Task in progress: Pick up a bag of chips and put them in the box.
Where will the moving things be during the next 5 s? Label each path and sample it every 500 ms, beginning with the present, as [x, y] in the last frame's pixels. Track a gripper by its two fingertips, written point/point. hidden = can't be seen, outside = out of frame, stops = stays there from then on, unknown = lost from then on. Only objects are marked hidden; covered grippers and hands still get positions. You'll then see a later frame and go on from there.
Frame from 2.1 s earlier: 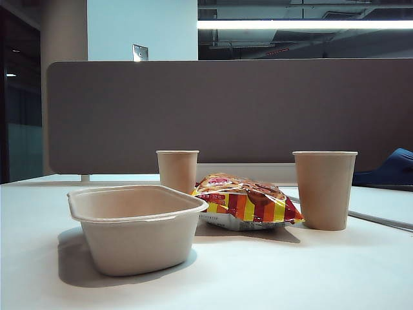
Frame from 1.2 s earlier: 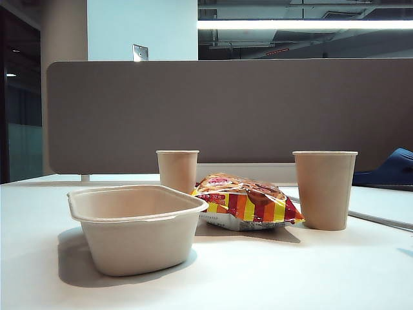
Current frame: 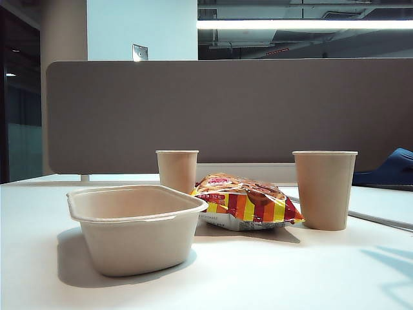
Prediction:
robot's left gripper: outside outside outside [129, 83]/[143, 77] [146, 73]/[159, 66] [152, 75]/[168, 65] [154, 73]/[170, 63] [153, 75]/[168, 65] stops
robot's right gripper: outside [345, 5]/[358, 20] [254, 111]/[271, 119] [284, 139]/[301, 148] [281, 149]/[305, 168] [279, 146]/[310, 173] [261, 178]/[299, 213] [255, 181]/[303, 224] [259, 187]/[311, 229] [266, 189]/[318, 228] [259, 183]/[307, 222]

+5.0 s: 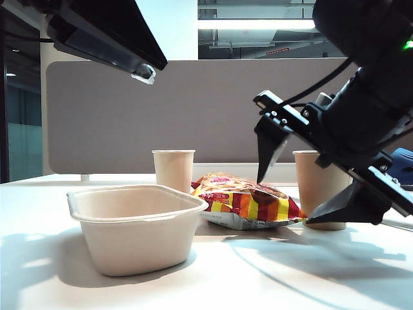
striped bag of chips: [245, 202] [242, 202] [239, 201] [235, 200] [231, 198] [221, 192] [214, 182] [211, 173] [208, 162] [200, 147] [194, 117]
beige paper box: [137, 228] [137, 228] [137, 228] [137, 228] [137, 228] [133, 225] [130, 222] stops
brown paper cup: [325, 189] [324, 189] [313, 188] [309, 188] [308, 187] stops
robot's left gripper: [153, 75]/[167, 67] [152, 76]/[166, 68] [152, 77]/[166, 68] [152, 77]/[166, 69] [152, 77]/[166, 68] [152, 77]/[166, 68] [152, 77]/[166, 69] [140, 80]/[155, 76] [124, 67]/[140, 65] [98, 77]/[119, 80] [84, 59]/[106, 61]
robot's right gripper: [259, 181]/[307, 220] [253, 184]/[299, 224] [249, 193]/[292, 231] [258, 202]/[281, 222] [262, 208]/[271, 216] [251, 198]/[253, 201] [228, 164]/[230, 166] [211, 135]/[212, 138] [206, 107]/[207, 111] [200, 76]/[201, 80] [202, 34]/[203, 38]

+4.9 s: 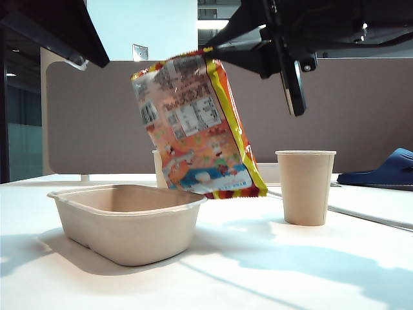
striped bag of chips: [197, 127] [187, 87] [173, 71] [157, 63] [151, 44] [150, 42] [150, 38] [150, 32] [146, 38] [141, 57] [139, 65]
robot's left gripper: [84, 62]/[107, 65] [65, 34]/[84, 32] outside outside outside outside outside outside outside outside outside
robot's right gripper: [202, 49]/[203, 53] outside outside outside outside outside outside outside outside outside outside

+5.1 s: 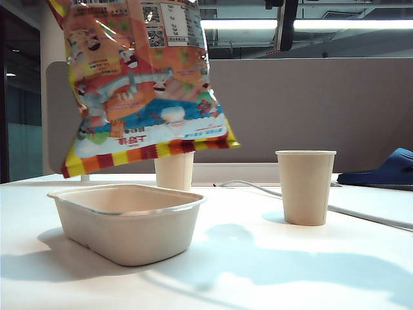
striped bag of chips: [139, 67] [145, 73] [141, 72] [120, 75] [119, 69] [121, 82] [124, 98] [128, 118] [134, 122] [152, 140] [152, 141]
robot's left gripper: outside outside outside [87, 2]/outside outside [85, 18]/[85, 15] [93, 30]/[93, 27] [99, 49]/[99, 46] [103, 51]/[103, 48] [116, 78]/[116, 76] [115, 79]/[116, 76]
robot's right gripper: outside outside outside outside outside outside outside/[233, 3] outside/[233, 5] outside/[233, 14] stops

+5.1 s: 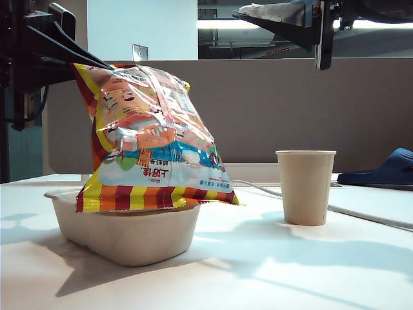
striped bag of chips: [152, 141] [136, 151] [125, 165] [126, 169] [131, 173] stops
robot's left gripper: [115, 79]/[116, 76] [89, 100]/[90, 98] [74, 137]/[75, 135] [63, 156]/[66, 152] [57, 179]/[74, 166] [49, 141]/[71, 123] outside outside outside outside outside
robot's right gripper: outside/[233, 15] outside/[233, 16] outside/[233, 20] outside/[233, 21] outside/[233, 21] outside/[233, 20] outside/[264, 10] outside outside outside outside

